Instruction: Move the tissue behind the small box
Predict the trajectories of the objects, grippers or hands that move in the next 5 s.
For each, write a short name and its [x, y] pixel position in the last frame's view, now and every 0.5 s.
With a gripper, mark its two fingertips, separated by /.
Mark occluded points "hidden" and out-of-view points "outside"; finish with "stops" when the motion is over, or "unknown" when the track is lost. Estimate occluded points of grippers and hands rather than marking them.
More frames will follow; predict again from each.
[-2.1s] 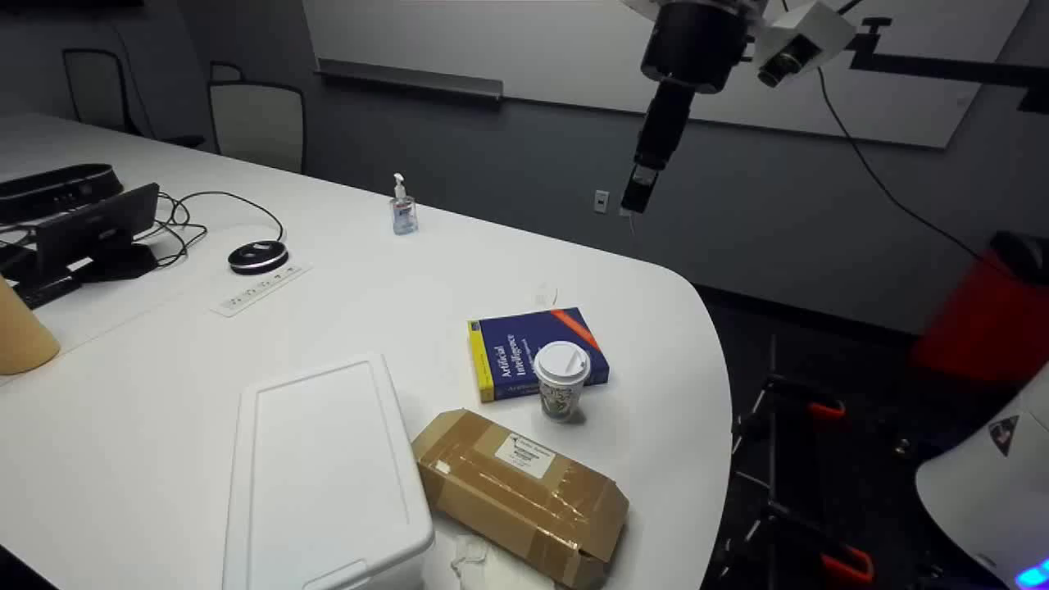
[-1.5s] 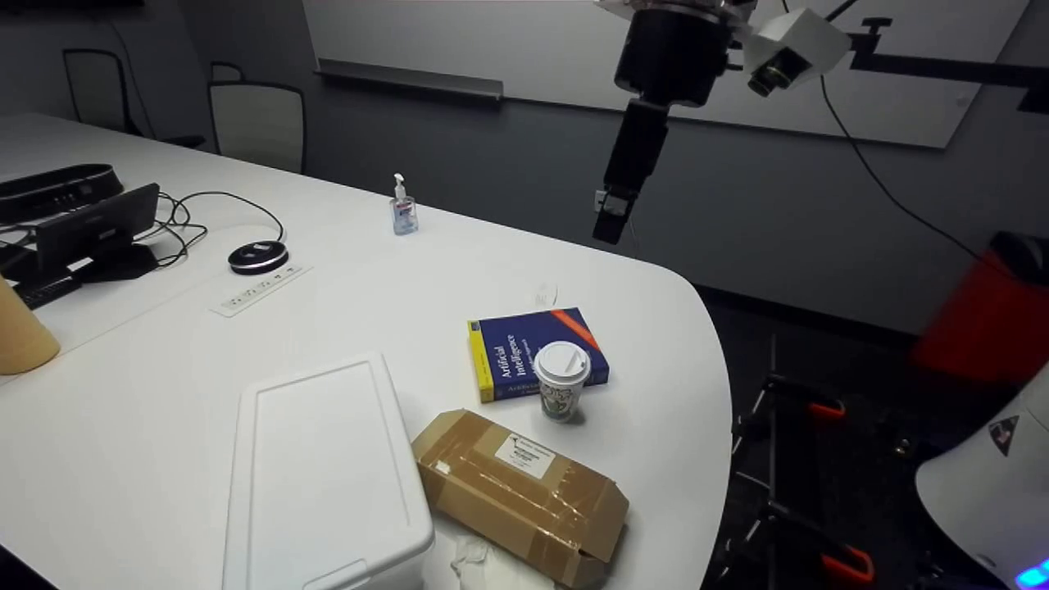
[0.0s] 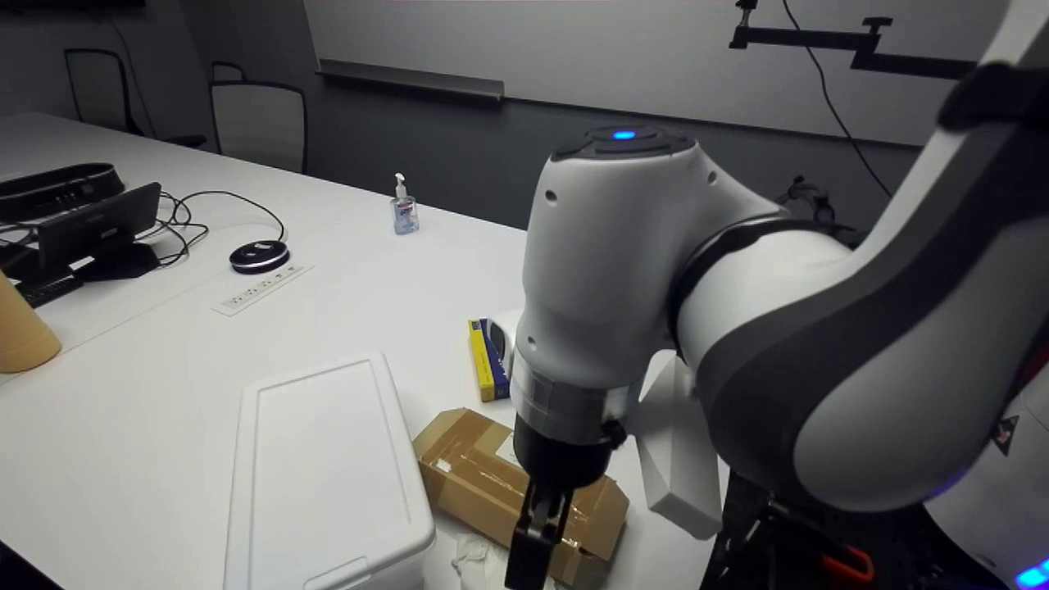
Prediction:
white plastic lid: [325, 479] [325, 479] [325, 479] [325, 479] [325, 479] [325, 479] [325, 479] [325, 479] [324, 472] [321, 448] [315, 430]
clear plastic bin: [331, 510] [331, 510] [331, 510] [331, 510] [331, 510] [331, 510] [331, 510] [331, 510] [330, 505] [327, 486] [324, 472]
gripper: [552, 492]/[526, 579] [542, 562]/outside [536, 575]/outside outside outside outside outside outside outside [431, 558]/[431, 559] [422, 453]/[421, 454]

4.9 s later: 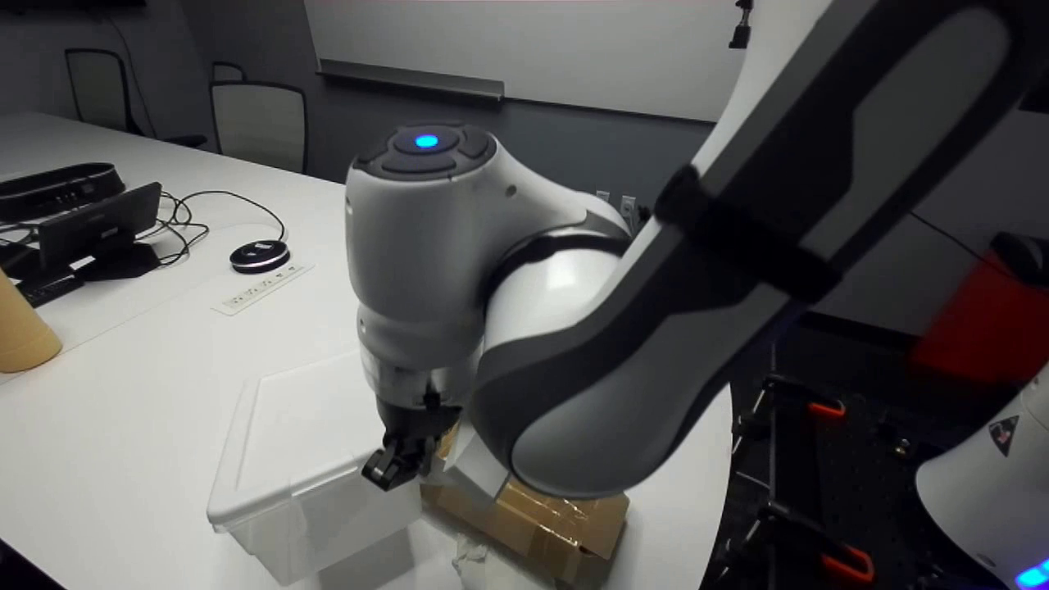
white tissue: hidden hidden hidden [501, 399] [498, 348] [485, 334] [460, 352] [435, 357] [427, 363] [423, 381] [420, 398]
white plastic lid: [318, 428] [298, 448] [279, 469] stops
clear plastic bin: [325, 470] [324, 485] [323, 500] stops
gripper: [420, 465]/[419, 466] [429, 458]/[429, 459] [433, 469]/[432, 470] [456, 383]/[456, 384] [468, 326]/[468, 327] [463, 315]/[462, 315] [429, 328]/[428, 329] [406, 329]/[405, 329] [411, 324]/[397, 332] [420, 320]/[377, 344] [416, 286]/[361, 320]

